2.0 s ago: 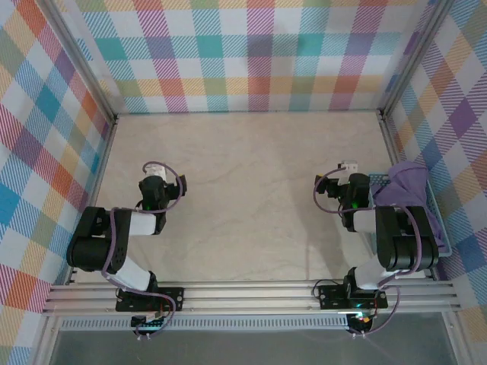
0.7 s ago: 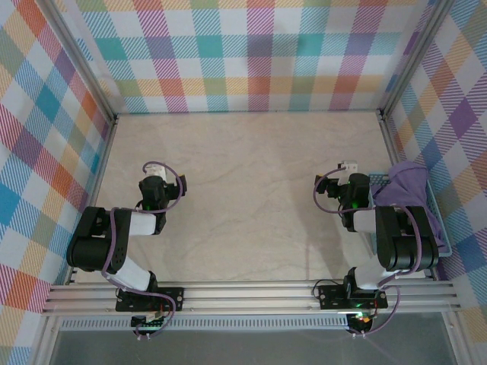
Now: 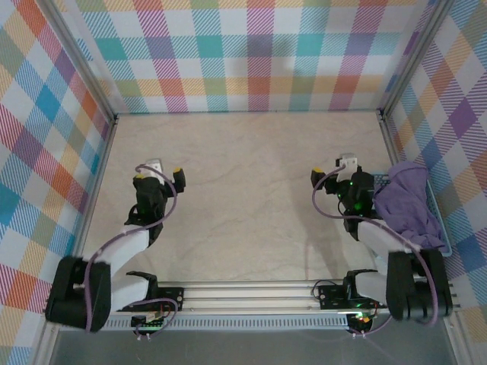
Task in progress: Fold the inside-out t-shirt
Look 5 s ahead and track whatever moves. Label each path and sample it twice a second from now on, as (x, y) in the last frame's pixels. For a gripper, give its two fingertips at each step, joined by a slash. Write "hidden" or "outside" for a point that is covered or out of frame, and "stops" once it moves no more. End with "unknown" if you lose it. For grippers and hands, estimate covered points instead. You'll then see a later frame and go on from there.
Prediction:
purple t-shirt: (409, 208) (409, 208) (409, 208) (409, 208) (409, 208) (409, 207) (385, 197) (356, 185) (283, 184) (281, 193) (279, 195)
light blue plastic basket: (407, 215) (407, 215) (407, 215) (407, 215) (407, 215) (407, 215) (404, 217) (401, 219) (387, 212) (385, 216) (386, 217)
robot's left gripper: (147, 173)/(175, 169) (131, 187)/(155, 170) (158, 204)/(181, 193) (165, 203)/(187, 194) (165, 203)/(187, 196) (163, 203)/(186, 195) (165, 204)/(188, 197) (165, 206)/(188, 198) (166, 206)/(189, 199) (192, 202)/(217, 201) (212, 204)/(238, 204)
robot's right gripper: (317, 168)/(343, 165) (326, 148)/(351, 153) (377, 174)/(401, 194) (392, 196)/(410, 220) (384, 203)/(397, 222) (398, 202)/(399, 203) (402, 142)/(403, 143) (322, 103)/(323, 103) (237, 123)/(245, 120) (295, 158)/(319, 158) (344, 185)/(365, 198)

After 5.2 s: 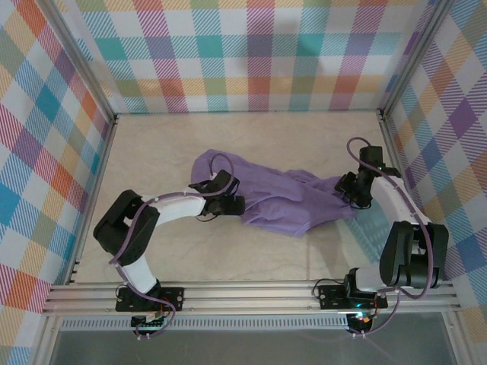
purple t-shirt: (278, 195) (272, 194) (267, 194) (269, 193) (261, 190) (255, 189) (251, 190) (250, 190) (242, 192) (233, 194) (234, 176)
robot's left gripper: (216, 206)/(239, 206) (223, 205)/(239, 205) (221, 205)/(235, 205) (220, 204)/(232, 205) (201, 199)/(206, 198) (184, 185)/(204, 182) (208, 195)/(232, 194) (236, 209)/(244, 209) (228, 189)/(229, 189) (204, 189)/(204, 188) (192, 149)/(192, 149)
robot's right gripper: (341, 189)/(353, 198) (330, 166)/(331, 166) (322, 192)/(323, 192) (338, 181)/(339, 182) (311, 159)/(312, 159) (244, 171)/(258, 164) (295, 197)/(318, 196) (303, 212)/(324, 217) (292, 213)/(308, 216) (268, 221)/(281, 219) (283, 167)/(284, 167)

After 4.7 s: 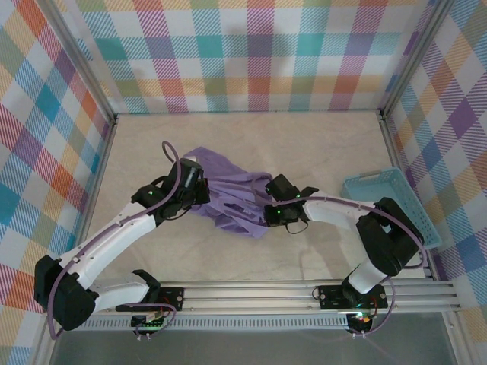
purple t-shirt: (231, 194) (235, 165) (238, 195) (239, 204) (239, 204) (236, 182) (233, 154) (235, 205) (238, 231) stops
robot's left gripper: (202, 188)/(202, 188) (170, 116)/(171, 116) (167, 193)/(168, 193) (164, 208)/(164, 208) (165, 209)/(165, 208) (155, 178)/(155, 178) (105, 113)/(105, 113) (154, 138)/(155, 138) (171, 189)/(172, 189) (172, 196)/(172, 196) (168, 195)/(169, 195)
robot's right gripper: (270, 219)/(272, 219) (300, 109)/(301, 109) (262, 204)/(273, 196) (274, 209)/(288, 203) (270, 210)/(278, 208) (293, 164)/(294, 164) (356, 107)/(356, 107) (303, 151)/(303, 151) (294, 209)/(299, 208) (290, 199)/(300, 200) (310, 193)/(319, 196)

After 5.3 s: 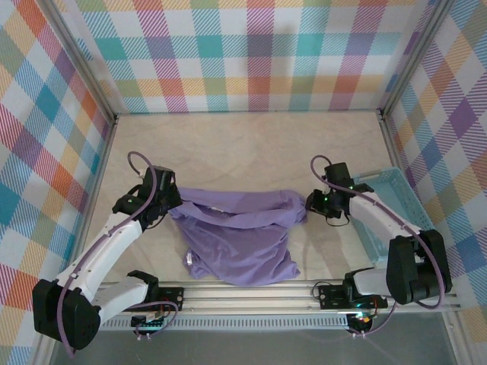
purple t-shirt: (238, 233) (238, 230) (236, 206) (235, 194) (238, 193) (240, 192) (241, 195) (242, 198) (243, 192) (245, 185) (245, 184)
robot's left gripper: (169, 195)/(169, 195) (168, 195)/(169, 195) (137, 156)/(137, 156) (122, 146)/(122, 146) (105, 145)/(105, 145) (162, 131)/(162, 131) (166, 134)/(186, 124) (160, 157)/(180, 147) (187, 160)/(201, 154) (186, 148)/(206, 140) (164, 178)/(189, 167)
robot's right gripper: (309, 206)/(317, 209) (310, 207)/(310, 207) (344, 156)/(345, 156) (378, 146)/(379, 146) (417, 129)/(418, 129) (338, 98)/(339, 98) (309, 99)/(329, 103) (284, 140)/(301, 142) (276, 152)/(284, 154) (298, 131)/(308, 135) (287, 153)/(302, 156)

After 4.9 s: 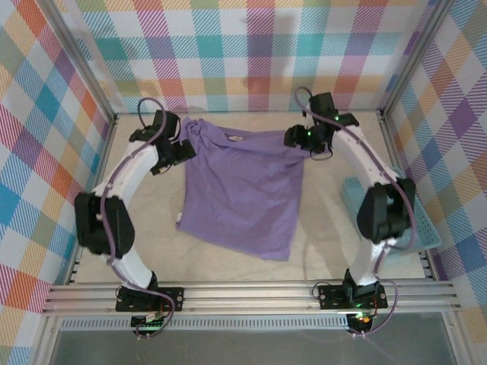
robot's left gripper: (164, 167)/(189, 156) (174, 225)/(197, 218) (188, 226)/(196, 224) (198, 212)/(198, 212) (193, 226)/(194, 225) (197, 228)/(197, 228) (194, 228)/(200, 226) (172, 210)/(194, 204) (183, 224)/(208, 223) (196, 224)/(222, 226) (231, 211)/(257, 223)
robot's right gripper: (289, 142)/(305, 146) (290, 214)/(304, 218) (286, 224)/(287, 225) (298, 204)/(303, 204) (285, 237)/(295, 239) (298, 224)/(299, 224) (299, 208)/(300, 208) (289, 188)/(300, 188) (286, 221)/(299, 222) (288, 216)/(289, 216) (292, 199)/(292, 199)

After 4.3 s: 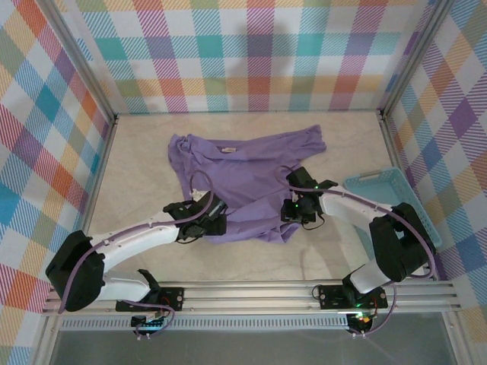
purple t-shirt: (242, 184) (242, 184) (242, 184) (243, 184) (254, 179) stops
robot's left gripper: (193, 222)/(219, 223) (218, 218)/(245, 229) (240, 209)/(265, 223) (240, 205)/(241, 206) (257, 196)/(257, 196) (255, 192)/(255, 192) (252, 193)/(252, 193) (253, 195)/(253, 195) (245, 201)/(245, 201) (244, 205)/(245, 206) (246, 205)/(252, 210)
robot's right gripper: (284, 218)/(292, 219) (291, 201)/(292, 201) (291, 201)/(292, 201) (303, 194)/(304, 194) (308, 171)/(313, 171) (272, 226)/(278, 222) (250, 234)/(257, 227) (249, 233)/(256, 225) (261, 213)/(270, 206) (265, 207)/(277, 202) (267, 200)/(280, 195)

